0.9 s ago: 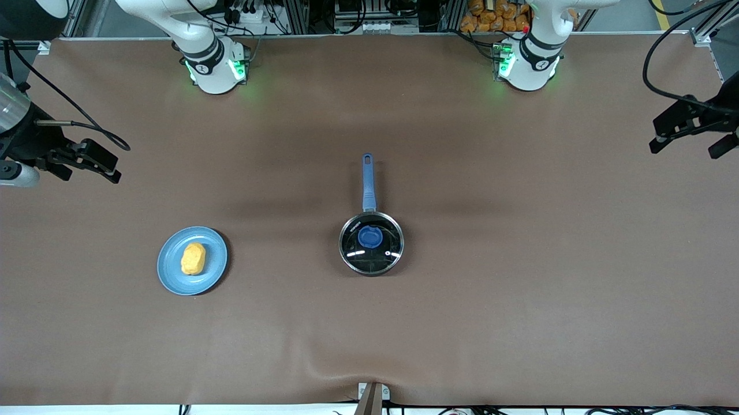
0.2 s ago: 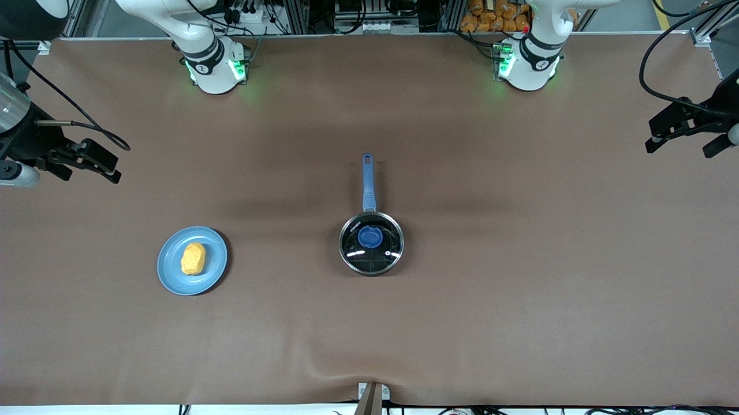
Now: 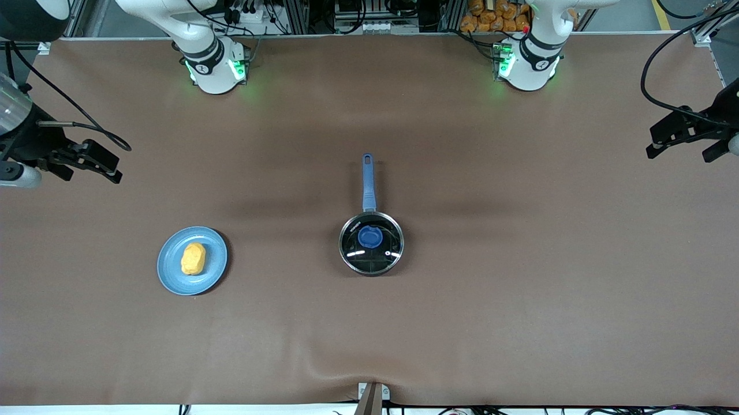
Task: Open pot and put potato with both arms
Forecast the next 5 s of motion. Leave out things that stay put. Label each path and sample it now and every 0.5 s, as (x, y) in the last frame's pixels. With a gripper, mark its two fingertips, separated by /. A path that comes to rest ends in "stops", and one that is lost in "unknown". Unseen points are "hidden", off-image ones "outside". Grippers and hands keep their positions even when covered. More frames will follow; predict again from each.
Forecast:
yellow potato: (193, 258) (193, 258) (193, 258) (193, 258) (193, 258) (194, 258) (194, 258) (199, 259) (222, 253) (252, 243) (285, 240)
glass lid with blue knob: (371, 243) (371, 243) (371, 243) (371, 243) (371, 243) (371, 243) (371, 243) (371, 243) (371, 243) (372, 243) (400, 243)
robot's left gripper: (651, 155)/(703, 158) (656, 150)/(709, 152) (652, 151)/(704, 153) (595, 157)/(643, 160) (455, 183)/(497, 183) (393, 212)/(431, 209) (363, 240)/(398, 234) (358, 245)/(392, 241) (355, 243)/(388, 239) (356, 244)/(382, 240) (360, 248)/(381, 244)
robot's right gripper: (74, 177)/(119, 180) (117, 208)/(158, 209) (152, 248)/(188, 249) (159, 260)/(191, 261) (173, 261)/(203, 263) (178, 263)/(206, 264) (184, 264)/(202, 265) (188, 268)/(206, 268) (213, 257)/(233, 259) (245, 249)/(266, 252) (264, 242)/(285, 245)

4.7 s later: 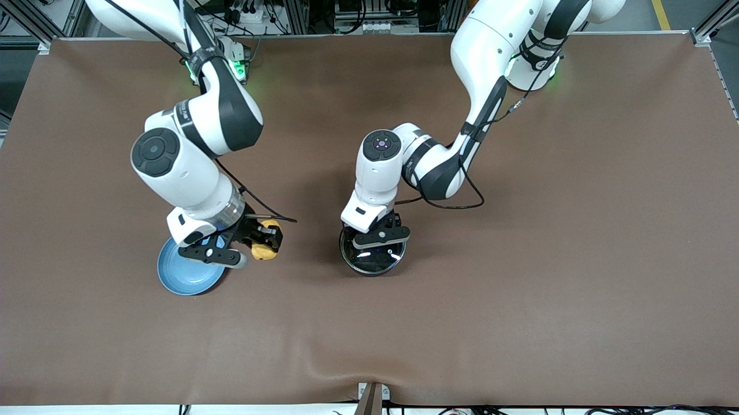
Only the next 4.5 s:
yellow potato: (266, 240) (303, 240) (341, 241) (367, 245) hidden hidden hidden (381, 242) stops
glass lid with blue knob: (373, 242) (427, 243) (481, 244) (507, 246) (514, 250) stops
robot's left gripper: (358, 245)/(378, 241) (383, 256)/(405, 251) (469, 251)/(485, 248) (503, 246)/(519, 246) (506, 252)/(521, 251) (510, 255)/(534, 255) (513, 260)/(545, 260) (545, 235)/(583, 234) (570, 194)/(615, 192) (589, 171)/(638, 170)
robot's right gripper: (255, 246)/(276, 249) (276, 237)/(297, 240) (327, 238)/(347, 238) (357, 251)/(377, 250) (365, 247)/(383, 245) (372, 247)/(389, 245) (369, 249)/(390, 246) (359, 249)/(391, 245) (304, 244)/(343, 245) (198, 257)/(240, 258)

